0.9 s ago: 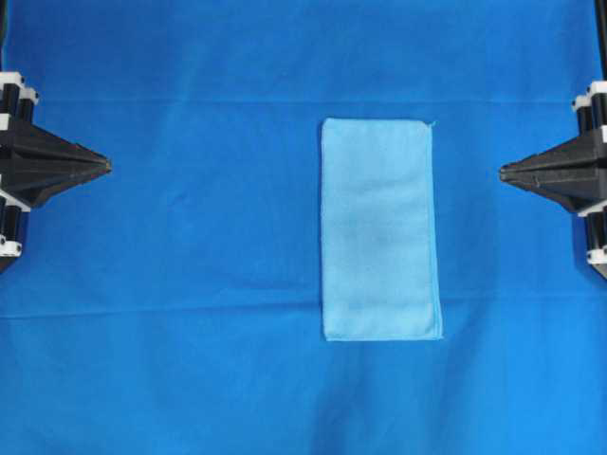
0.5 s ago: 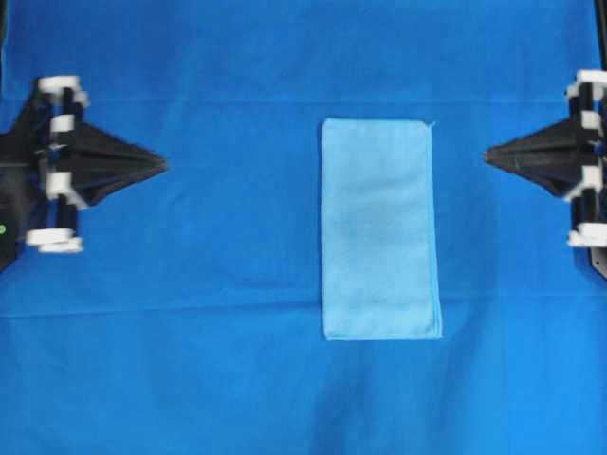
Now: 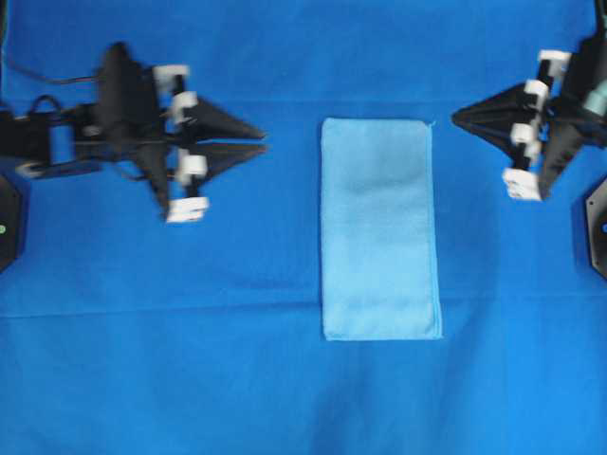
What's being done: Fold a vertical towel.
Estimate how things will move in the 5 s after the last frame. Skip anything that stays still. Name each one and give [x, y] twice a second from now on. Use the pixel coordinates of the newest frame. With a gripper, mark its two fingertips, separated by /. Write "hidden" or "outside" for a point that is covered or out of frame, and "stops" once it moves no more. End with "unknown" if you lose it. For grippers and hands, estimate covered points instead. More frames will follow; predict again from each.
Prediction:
light blue towel: [379, 229] [379, 229] [379, 229] [380, 226] [379, 215] [374, 189] [376, 179] [380, 180] [378, 204] [377, 220] [377, 223]
left gripper: [266, 135]/[267, 149] [318, 105]/[332, 149] [326, 103]/[340, 141] [336, 125]/[340, 137] [335, 118]/[336, 123] [337, 88]/[338, 92] [340, 88]/[341, 93] [340, 109]/[341, 114] [333, 180]/[333, 185] [328, 227]/[328, 235] [328, 235]/[328, 252]
right gripper: [451, 116]/[452, 120] [435, 98]/[422, 125] [427, 106]/[413, 134] [421, 118]/[416, 127] [422, 109]/[421, 114] [427, 84]/[425, 89] [432, 74]/[430, 78] [437, 84]/[435, 89] [433, 164]/[432, 170] [430, 219]/[429, 225] [425, 232]/[424, 240]

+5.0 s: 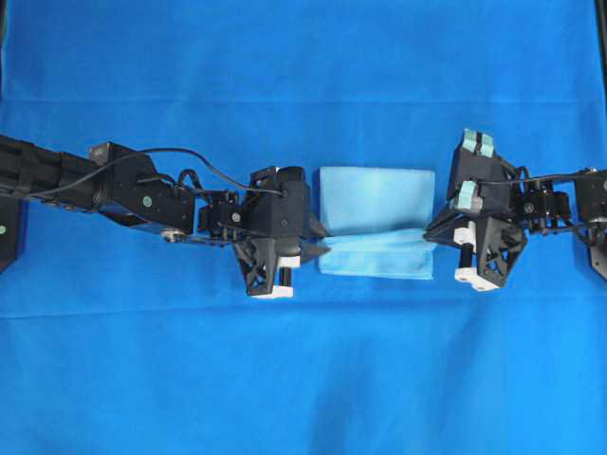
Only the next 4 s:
left gripper: [328, 234]/[328, 249] [328, 245]/[325, 279] [308, 251]/[303, 288] [238, 217]/[230, 259] [122, 186]/[114, 230] [68, 187]/[61, 227] [68, 185]/[61, 225] stops
right gripper: [425, 230]/[424, 236] [426, 250]/[424, 276] [433, 244]/[434, 274] [491, 197]/[493, 232] [541, 175]/[544, 210] [539, 183]/[540, 212] [539, 182]/[540, 210] [539, 178]/[539, 207] [539, 175]/[539, 204]

